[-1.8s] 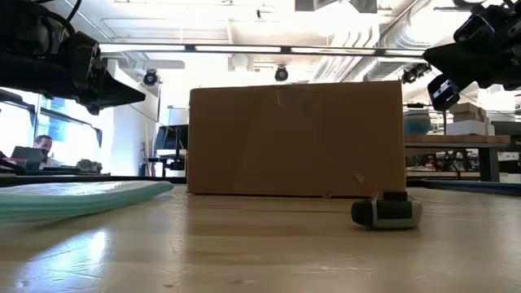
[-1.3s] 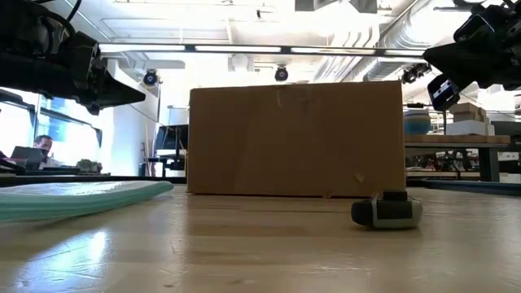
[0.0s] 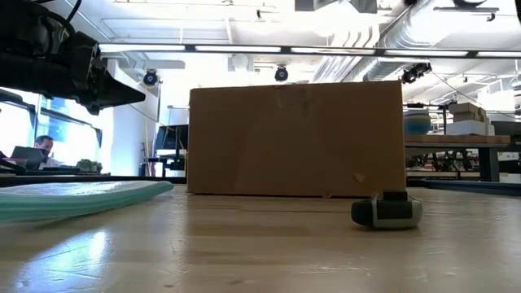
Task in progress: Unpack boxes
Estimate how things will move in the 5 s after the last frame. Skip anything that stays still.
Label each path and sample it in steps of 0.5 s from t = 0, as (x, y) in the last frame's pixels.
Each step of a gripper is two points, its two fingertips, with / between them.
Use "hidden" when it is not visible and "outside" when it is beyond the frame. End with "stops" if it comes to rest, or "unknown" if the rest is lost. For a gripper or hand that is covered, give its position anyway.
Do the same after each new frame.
black and grey utility knife: (387, 212) (387, 212) (387, 212) (388, 212) (415, 210) (459, 206) (399, 164) (268, 21) (258, 9) (258, 6) (261, 11)
robot's left gripper: (144, 95)/(144, 95) (144, 95)/(144, 95) (144, 95)/(144, 95) (144, 95)/(144, 95) (144, 95)/(144, 95) (144, 95)/(144, 95) (144, 95)/(144, 95) (145, 52)/(145, 52) (162, 14)/(162, 14) (229, 9)/outside (257, 11)/outside
robot's right gripper: outside outside (419, 198)/(454, 218) (347, 214)/(401, 226) (389, 228)/(416, 226) (393, 227)/(407, 226) (316, 152)/(329, 159) outside/(260, 11) outside outside outside

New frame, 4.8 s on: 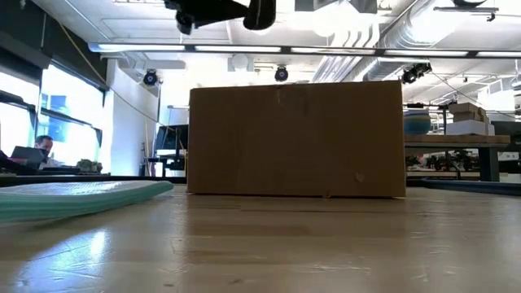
black and grey utility knife: (260, 10) (260, 10) (256, 11) (248, 12) (232, 10) hidden hidden (205, 3) (201, 1) (212, 6) (208, 5)
robot's left gripper: (250, 7)/outside (263, 30)/(271, 7) (261, 32)/(269, 19) (261, 34)/(264, 30) (236, 9)/(237, 2) outside outside outside outside outside outside

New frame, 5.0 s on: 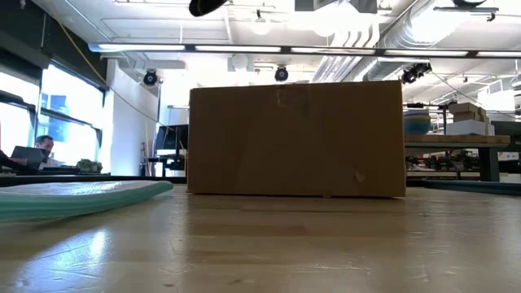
black and grey utility knife: (208, 5) (205, 3) (206, 3) (213, 2) (212, 3) (214, 4) (218, 5) (213, 7) (171, 4) stops

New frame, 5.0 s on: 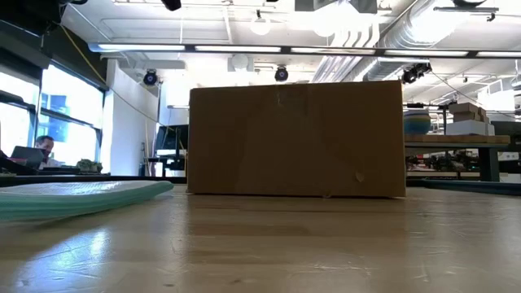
black and grey utility knife: (170, 3) (189, 4) (207, 5) (218, 11) (217, 22) (213, 25) (213, 27) (213, 30) (211, 36) (212, 37) (223, 33)
robot's left gripper: outside outside outside outside outside outside outside (212, 0)/outside (208, 13)/(209, 8) stops
robot's right gripper: outside outside outside (236, 6)/(245, 13) (233, 20)/(244, 22) (218, 20)/(221, 25) (219, 23)/(223, 29) (219, 24)/(225, 31) (208, 24)/(237, 34) (195, 52)/(222, 56) (205, 60)/(216, 62)

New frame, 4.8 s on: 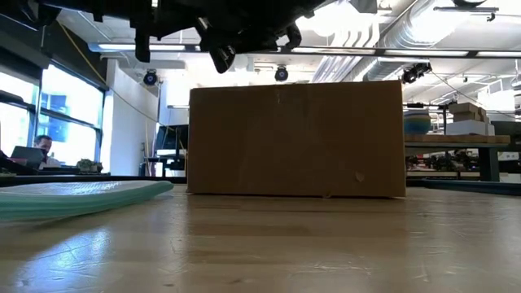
brown cardboard box: (296, 140) (296, 140) (296, 140) (272, 136) (248, 131) (260, 128) stops
black and grey utility knife: (217, 39) (232, 23) (346, 5) (387, 18) (427, 32) (427, 51) (427, 31) hidden hidden hidden (319, 9)
robot's left gripper: (208, 13)/(209, 8) (210, 8)/outside (224, 62)/(225, 51) (172, 69)/(172, 69) (177, 60)/(177, 60) (208, 43)/(208, 43) (196, 23)/(196, 23) outside outside outside outside
robot's right gripper: (203, 57)/(223, 59) (225, 41)/(235, 43) (330, 13)/(334, 21) (434, 29)/(439, 37) (449, 44)/(452, 53) (441, 63)/(444, 70) (439, 35)/(441, 46) outside outside outside outside

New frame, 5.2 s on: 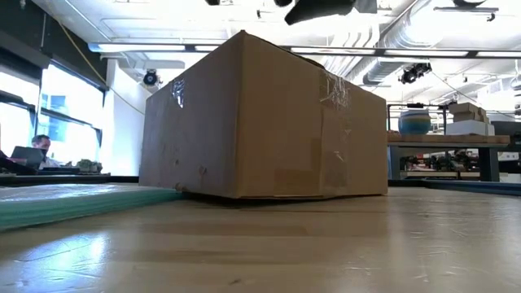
brown cardboard box: (260, 128) (260, 128) (260, 128) (260, 128) (267, 130) (269, 130) (267, 130) (263, 131) (258, 132) (254, 132) (249, 131)
black and grey utility knife: (319, 9) (293, 2) (352, 8) (452, 38) (446, 57) (436, 70) (438, 78) (425, 78) (412, 77) (401, 77) (393, 77)
green bubble wrap pad: (78, 203) (78, 203) (78, 203) (78, 203) (89, 204) (91, 204) (91, 204) (90, 204) (89, 204) stops
robot's left gripper: outside outside outside (204, 32)/(183, 6) (267, 34)/(262, 13) (216, 45)/(211, 36) (235, 70)/(232, 64) (243, 72)/(240, 65) (244, 73)/(241, 67) (244, 78)/(242, 73) (239, 76)/(235, 70)
robot's right gripper: (282, 4)/(285, 33) outside/(259, 16) (295, 7)/(302, 18) (473, 61)/(475, 64) (468, 76)/(469, 77) (455, 92)/(457, 92) (463, 98)/(463, 98) (457, 100)/(458, 100) (444, 98)/(444, 99) (422, 93)/(421, 94) (414, 96)/(414, 97)

